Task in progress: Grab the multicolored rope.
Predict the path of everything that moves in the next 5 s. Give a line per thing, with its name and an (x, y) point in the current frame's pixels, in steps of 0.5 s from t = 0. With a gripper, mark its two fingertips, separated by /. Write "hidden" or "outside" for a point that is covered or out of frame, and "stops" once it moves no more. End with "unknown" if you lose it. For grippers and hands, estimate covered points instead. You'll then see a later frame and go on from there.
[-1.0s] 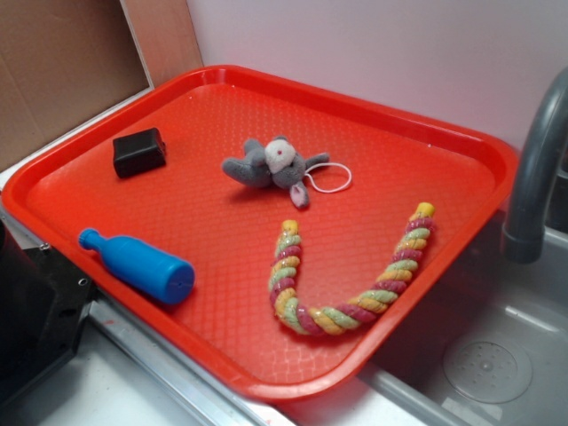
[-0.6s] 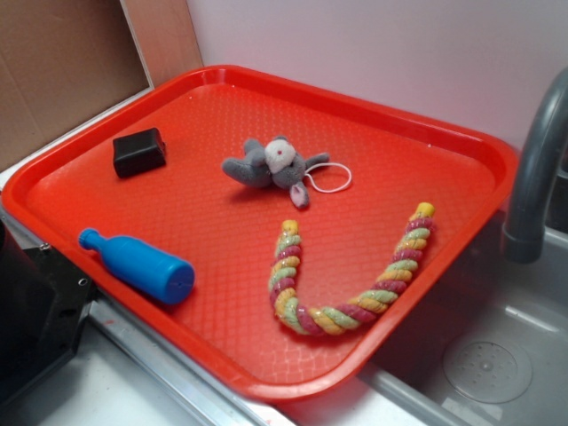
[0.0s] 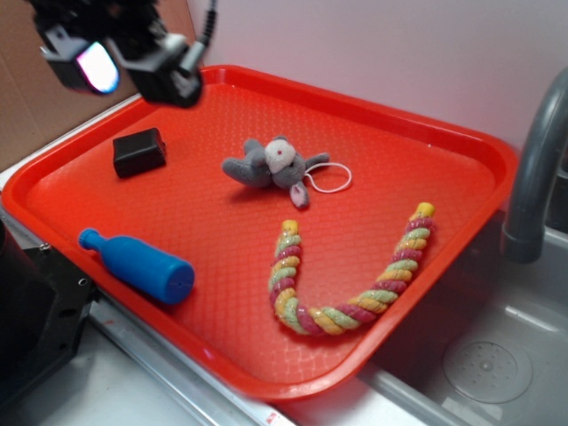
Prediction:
multicolored twisted rope: (348, 283) (348, 283) (348, 283) (348, 283) (348, 283) (338, 284) (286, 282) (279, 259) stops
robot's right gripper: (122, 96)/(185, 107) (208, 207)/(275, 219) (250, 268)/(314, 283) (253, 270)/(315, 284) (280, 279)/(347, 283) (286, 286)/(321, 291) (240, 235)/(260, 240) (136, 38)/(150, 38) (141, 27)/(160, 25) (198, 200)/(254, 203) (209, 260)/(273, 269)

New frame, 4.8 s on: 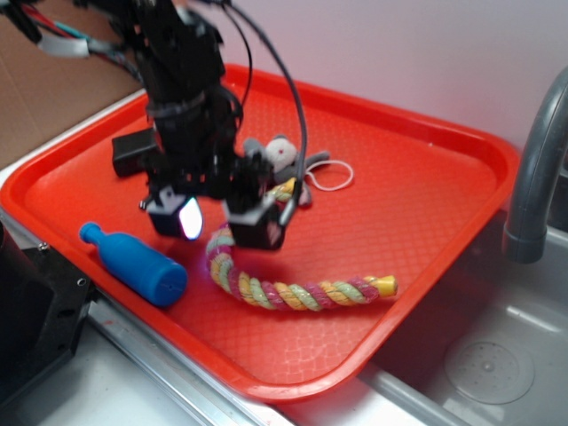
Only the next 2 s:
multicolored twisted rope: (279, 259) (276, 262) (274, 264) (268, 251) (251, 207)
robot's right gripper: (208, 238)/(272, 244) (206, 270)/(268, 279) (222, 277)/(255, 282) (224, 269)/(248, 275) (211, 105)/(233, 111)

